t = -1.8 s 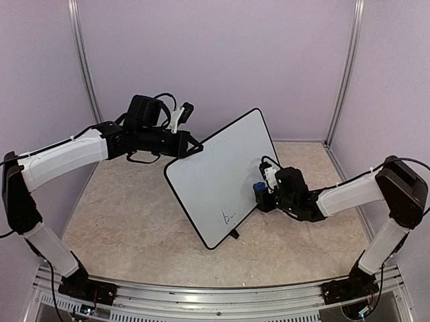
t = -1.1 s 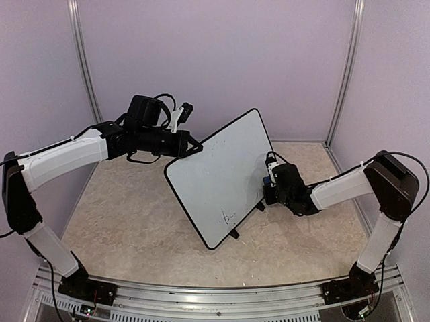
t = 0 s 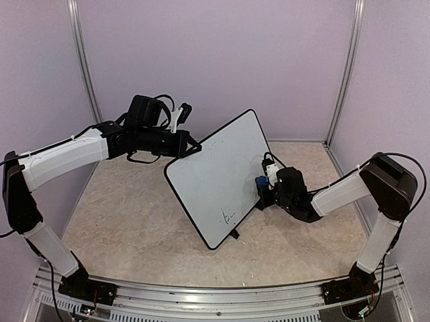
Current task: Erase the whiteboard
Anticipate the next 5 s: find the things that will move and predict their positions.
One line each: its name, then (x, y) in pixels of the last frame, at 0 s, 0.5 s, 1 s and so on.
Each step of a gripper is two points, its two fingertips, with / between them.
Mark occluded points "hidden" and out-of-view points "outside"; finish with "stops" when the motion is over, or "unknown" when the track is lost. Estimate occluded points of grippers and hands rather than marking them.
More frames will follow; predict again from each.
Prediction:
black-framed whiteboard: (224, 176) (224, 176) (229, 177) stops
blue eraser: (261, 186) (252, 190) (262, 184) (264, 184) (257, 188) (249, 193) (254, 195) (263, 196) (256, 199) (242, 202) (227, 202)
robot's right gripper: (256, 188)/(263, 185) (247, 193)/(254, 190) (261, 181)/(268, 180) (259, 186)/(266, 184) (251, 191)/(259, 189) (244, 196)/(252, 193) (248, 201)/(255, 197) (261, 202)/(268, 198) (253, 202)/(260, 199) (235, 206)/(242, 202) (217, 211)/(224, 206)

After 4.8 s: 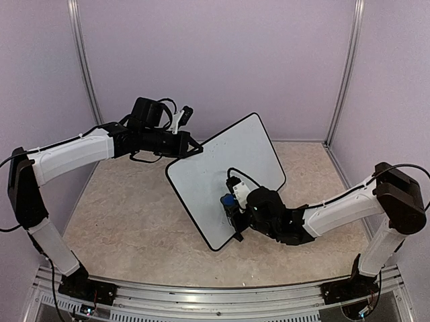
blue eraser: (228, 204) (225, 197) (226, 205) (234, 222) (232, 210) (233, 208) (240, 220) (232, 208) (230, 202) (227, 198) (229, 204)
robot's right gripper: (224, 209)/(231, 204) (216, 202)/(223, 196) (222, 206)/(228, 201) (233, 227)/(239, 223) (231, 218)/(237, 213) (230, 206)/(235, 202) (239, 227)/(244, 222) (227, 206)/(233, 202) (230, 212)/(236, 208) (231, 215)/(237, 211) (224, 200)/(230, 196)

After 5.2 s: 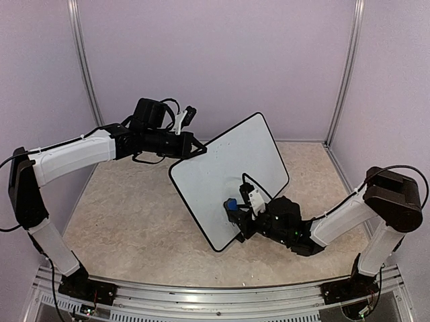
blue eraser: (231, 209) (228, 205) (226, 194) (229, 204) (233, 214) (232, 208) (228, 191) (239, 209) (237, 217) (229, 218) (227, 217)
robot's right gripper: (228, 212)/(234, 208) (227, 210)/(232, 206) (222, 196)/(228, 192) (228, 213)/(234, 209) (231, 217)/(236, 214) (231, 213)/(237, 209) (222, 186)/(228, 183) (235, 211)/(241, 209) (242, 220)/(248, 217) (223, 204)/(228, 200) (222, 223)/(227, 219)

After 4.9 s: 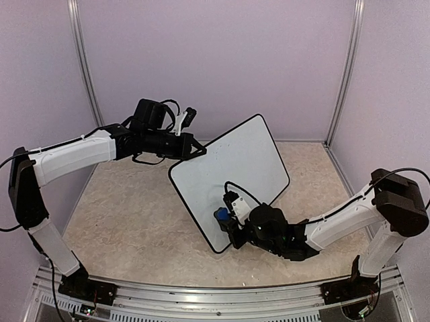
blue eraser: (222, 219) (257, 205) (290, 204) (298, 193) (298, 184) (298, 177) (297, 175) (297, 177) (296, 177) (296, 189) (296, 192)
robot's right gripper: (220, 221)/(226, 217) (250, 206)/(257, 203) (287, 205)/(298, 207) (291, 189)/(312, 198) (289, 174)/(306, 185) (288, 168)/(304, 180) (287, 162)/(300, 175) (286, 165)/(300, 176) (277, 163)/(289, 171) (276, 164)/(289, 171) (282, 174)/(298, 182)

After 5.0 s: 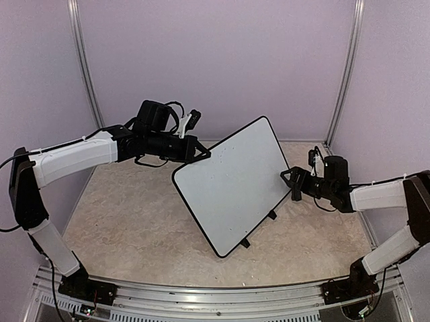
blue eraser: (296, 192) (296, 192) (296, 192) (298, 192) (298, 193) (299, 193) (302, 197) (303, 200) stops
robot's right gripper: (282, 174)/(298, 182) (282, 189)/(300, 197) (281, 190)/(298, 198) (293, 184)/(312, 193) (283, 179)/(301, 188) (281, 176)/(298, 186) (285, 184)/(303, 192) (289, 191)/(307, 198) (289, 190)/(306, 198) (291, 203)/(310, 211) (290, 187)/(310, 190)

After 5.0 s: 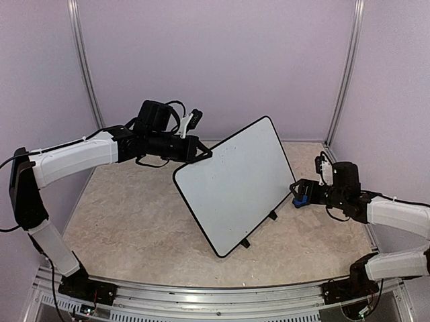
black-framed whiteboard: (236, 183) (236, 184) (234, 185) (232, 186) (231, 188) (231, 188) (228, 186) (225, 183) (210, 176) (186, 165) (175, 159)
robot's left gripper: (210, 155)/(211, 155) (209, 155)/(210, 155) (208, 156)/(208, 156) (206, 156)/(207, 156) (203, 159)/(206, 159) (201, 157)/(207, 158) (197, 155)/(205, 155) (183, 145)/(196, 144) (155, 135)/(178, 128) (132, 125)/(154, 114) (125, 114)/(147, 100)
robot's right gripper: (290, 187)/(310, 190) (271, 203)/(291, 197) (265, 208)/(283, 199) (263, 214)/(280, 206) (267, 217)/(281, 211) (269, 219)/(279, 215) (270, 219)/(273, 218) (265, 220)/(267, 219) (252, 213)/(255, 212) (221, 196)/(223, 194) (210, 189)/(216, 186)

